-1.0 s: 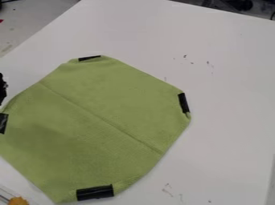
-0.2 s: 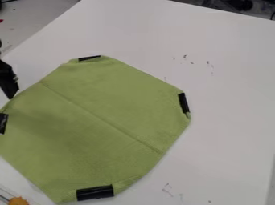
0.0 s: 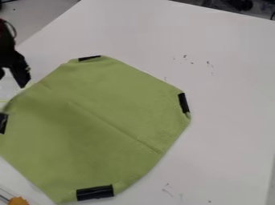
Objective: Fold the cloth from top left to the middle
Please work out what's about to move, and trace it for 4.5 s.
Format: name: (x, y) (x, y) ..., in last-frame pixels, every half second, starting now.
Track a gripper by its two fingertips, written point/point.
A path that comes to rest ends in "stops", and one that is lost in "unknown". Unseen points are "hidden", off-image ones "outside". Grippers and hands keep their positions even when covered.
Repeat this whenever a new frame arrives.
green cloth with black tape: (92, 126) (92, 126) (92, 126) (91, 124) (91, 121) (91, 118) (91, 116) (90, 117) (89, 122) (89, 126)
black robot gripper: (22, 88)/(0, 80) (62, 65)/(43, 56) (86, 58)/(69, 48) (89, 58)/(78, 53) (92, 58)/(88, 58) (91, 56)/(87, 56) (90, 53)/(86, 54) (88, 65)/(83, 67) (91, 88)/(86, 89) (91, 107)/(86, 108)

